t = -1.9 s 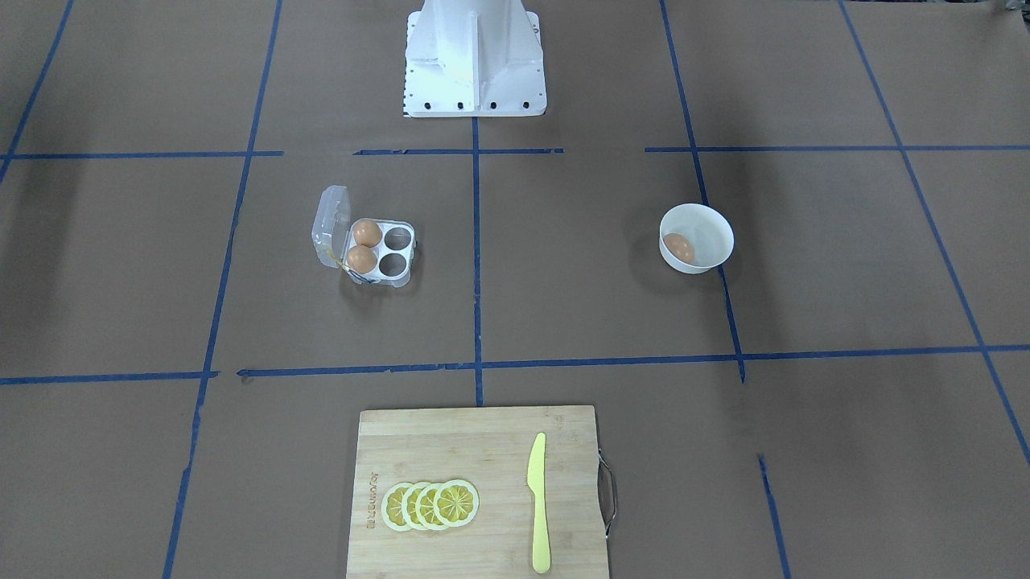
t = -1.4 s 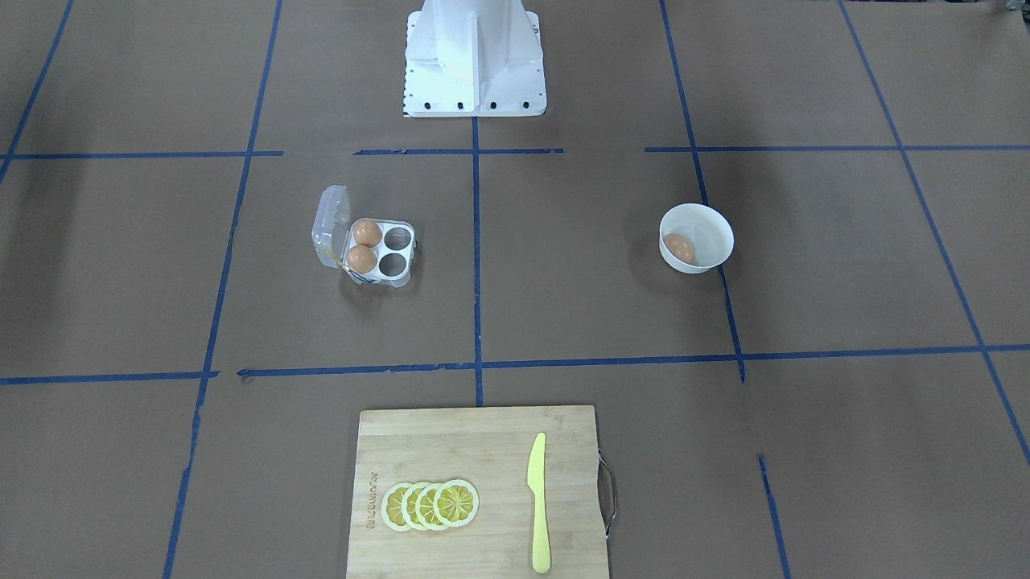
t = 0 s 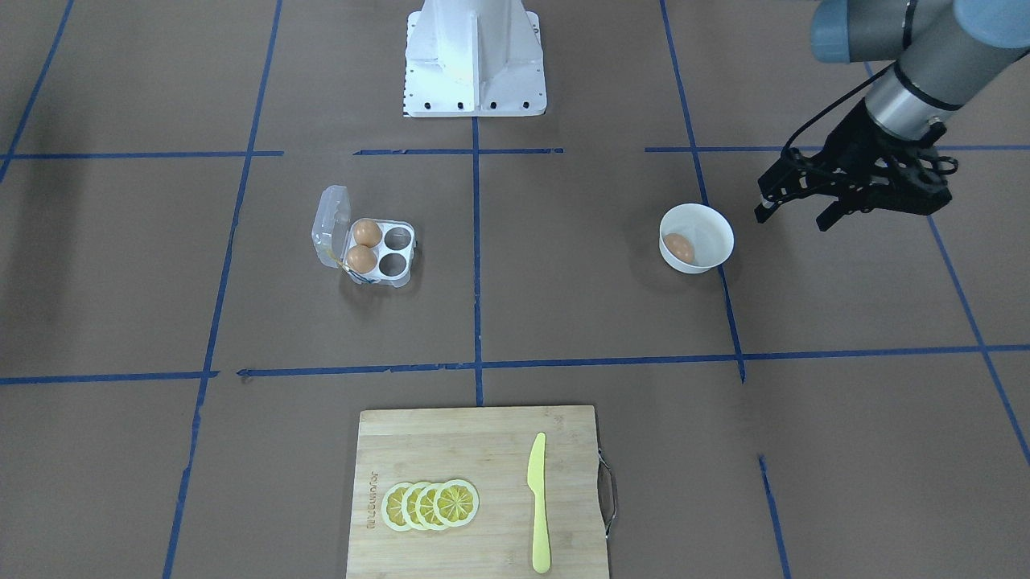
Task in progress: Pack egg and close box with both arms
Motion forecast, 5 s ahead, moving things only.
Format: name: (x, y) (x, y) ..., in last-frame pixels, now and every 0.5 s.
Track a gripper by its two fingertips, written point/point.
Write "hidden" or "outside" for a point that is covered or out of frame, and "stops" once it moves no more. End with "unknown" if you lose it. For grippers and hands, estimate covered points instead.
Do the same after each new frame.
brown egg: (679, 248) (679, 248) (679, 248) (679, 248) (680, 248) (684, 251) (689, 251) (692, 251) (696, 251) (701, 245) (698, 229)
robot's left gripper: (819, 228)/(762, 219) (757, 217)/(708, 223) (738, 221)/(693, 229) (724, 233)/(681, 241) (719, 236)/(677, 243) (713, 241)/(672, 249) (715, 244)/(674, 252) (712, 245)/(674, 252) (710, 247)/(676, 253) (707, 248)/(682, 252) (716, 224)/(691, 227)

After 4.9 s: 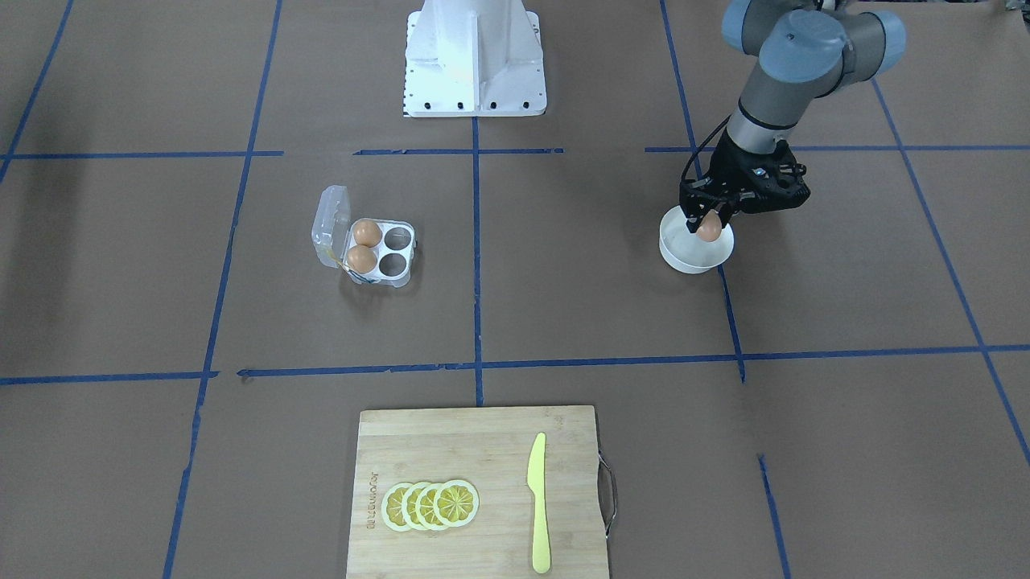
brown egg: (710, 227) (633, 243) (545, 243) (455, 242) (382, 243) (385, 250) (387, 258) stops
robot's left gripper: (717, 227)/(692, 230) (647, 245)/(620, 244) (499, 258)/(472, 247) (402, 251)/(375, 236) (393, 250)/(368, 234) (404, 256)/(365, 233) (460, 261)/(405, 236) (575, 241)/(513, 223) (702, 249)/(633, 234) (813, 261)/(737, 247) (867, 271)/(788, 254)
robot's right gripper: outside outside outside outside outside outside outside (8, 214)/outside (181, 213)/(150, 217) (301, 210)/(301, 210) (398, 227)/(398, 227)

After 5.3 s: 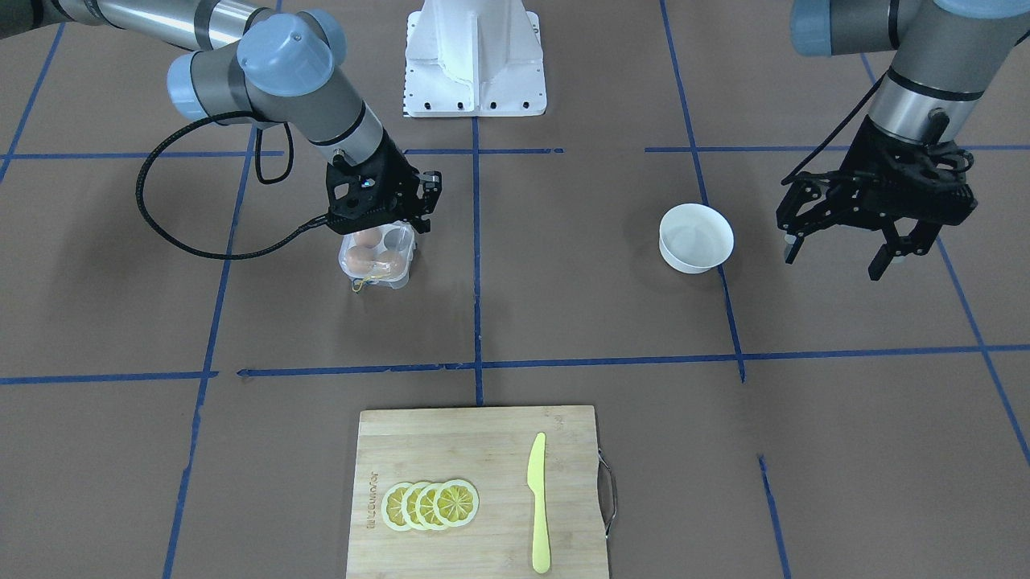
robot's left gripper: (870, 276)/(792, 260) (938, 276)/(860, 260) outside outside outside outside stops
robot's right gripper: (428, 228)/(424, 229) (368, 239)/(319, 245) (76, 248)/outside outside outside outside outside outside stops

